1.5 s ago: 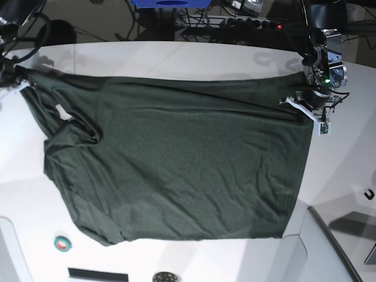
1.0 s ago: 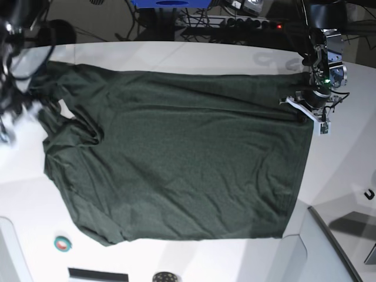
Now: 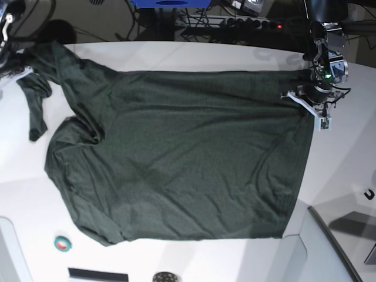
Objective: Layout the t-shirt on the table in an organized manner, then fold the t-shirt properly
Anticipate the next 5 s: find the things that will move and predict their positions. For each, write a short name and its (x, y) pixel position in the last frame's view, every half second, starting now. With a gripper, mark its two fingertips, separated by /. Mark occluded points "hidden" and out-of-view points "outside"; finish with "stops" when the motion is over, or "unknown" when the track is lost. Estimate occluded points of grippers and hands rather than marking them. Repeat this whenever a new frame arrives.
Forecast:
robot's left gripper: (301, 108)/(300, 108) (300, 108)/(300, 108) (300, 107)/(300, 107) (300, 107)/(300, 107) (300, 106)/(300, 106) (300, 100)/(300, 100) (300, 100)/(300, 100) (301, 100)/(300, 100) (301, 100)/(300, 100) (300, 101)/(300, 101) (327, 109)/(317, 110)
robot's right gripper: (23, 81)/(22, 80) (37, 75)/(36, 74) (71, 105)/(56, 108) (79, 112)/(65, 114) (75, 106)/(74, 106) (57, 78)/(56, 78) (51, 133)/(51, 133) (54, 128)/(53, 128) (46, 135)/(46, 135) (37, 148)/(37, 148) (64, 135)/(51, 136)

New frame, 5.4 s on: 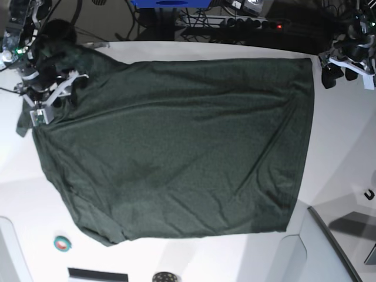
dark green long-sleeved t-shirt: (170, 142) (170, 142) (170, 142) (170, 142) (170, 142) (170, 142) (171, 142) (172, 143) (175, 146) stops
robot's left gripper: (343, 79)/(324, 85) (322, 64)/(303, 70) (317, 68)/(300, 77) (298, 71)/(295, 72) (299, 70)/(298, 71) (301, 70)/(296, 72) stops
robot's right gripper: (79, 108)/(66, 110) (78, 108)/(65, 109) (59, 108)/(46, 108) (62, 104)/(43, 98) (26, 112)/(5, 108) (33, 98)/(15, 97) (24, 99)/(23, 99) (57, 122)/(56, 123) (146, 164)/(145, 165) (193, 177)/(192, 178) (204, 200)/(203, 201)

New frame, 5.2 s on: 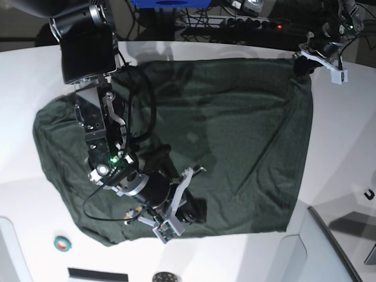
robot's right gripper: (201, 217)/(200, 218) (216, 199)/(193, 212) (56, 152)/(35, 139) (49, 126)/(37, 116) (37, 118)/(37, 117) (38, 125)/(24, 118) (159, 170)/(141, 176) (196, 171)/(178, 178) (191, 171)/(190, 172) (239, 167)/(238, 168) (198, 179)/(187, 184)

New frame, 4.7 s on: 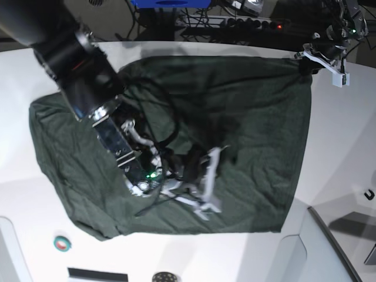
dark green long-sleeved t-shirt: (174, 145) (174, 145) (174, 145) (174, 145) (174, 145) (174, 145) (174, 145) (174, 145) (174, 146) (177, 147) (180, 149)
robot's left gripper: (307, 71)/(302, 72) (307, 71)/(302, 72) (307, 71)/(302, 72) (310, 71)/(304, 72) (353, 85)/(335, 89) (280, 149)/(259, 147) (242, 153)/(222, 150) (222, 153)/(201, 150) (218, 165)/(217, 165) (244, 171)/(243, 171) (261, 172)/(258, 170)
robot's right gripper: (226, 171)/(225, 172) (203, 170)/(187, 179) (215, 155)/(199, 164) (204, 152)/(195, 157) (215, 149)/(202, 157) (200, 143)/(196, 145) (190, 154)/(190, 154) (173, 142)/(172, 142) (175, 144)/(175, 144) (187, 139)/(187, 139) (198, 126)/(197, 127)

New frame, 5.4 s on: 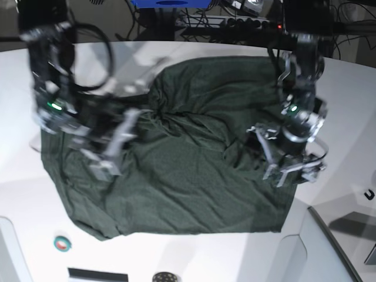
dark green long-sleeved t-shirt: (180, 149) (180, 149) (177, 148) (174, 147) stops
robot's left gripper: (289, 181)/(256, 163) (292, 102)/(292, 102) (296, 92)/(296, 92) (298, 97)/(298, 97) (315, 86)/(315, 86) (313, 109)/(313, 109) (287, 166)/(275, 163) (282, 151)/(272, 149) (279, 159)/(279, 159) (286, 166)/(275, 164) (274, 162)/(260, 159)
robot's right gripper: (155, 141)/(144, 146) (82, 112)/(81, 112) (48, 111)/(48, 111) (56, 115)/(56, 115) (78, 106)/(78, 106) (83, 122)/(82, 122) (84, 116)/(84, 116) stops

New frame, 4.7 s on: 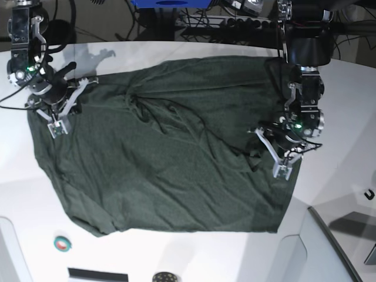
robot's left gripper: (279, 155)/(264, 152) (261, 157)/(261, 157) (282, 167)/(282, 167) (286, 166)/(262, 163) (273, 163)/(254, 161) (268, 171)/(267, 171) (272, 156)/(272, 155) (269, 160)/(268, 159) (317, 172)/(282, 156) (336, 85)/(336, 85) (332, 67)/(309, 75)
robot's right gripper: (85, 114)/(85, 114) (85, 114)/(85, 114) (84, 115)/(84, 115) (84, 118)/(84, 118) (84, 117)/(84, 117) (85, 117)/(84, 117) (85, 121)/(84, 121) (69, 123)/(65, 123) (30, 114)/(17, 107) (37, 99)/(25, 92) (38, 99)/(26, 92)

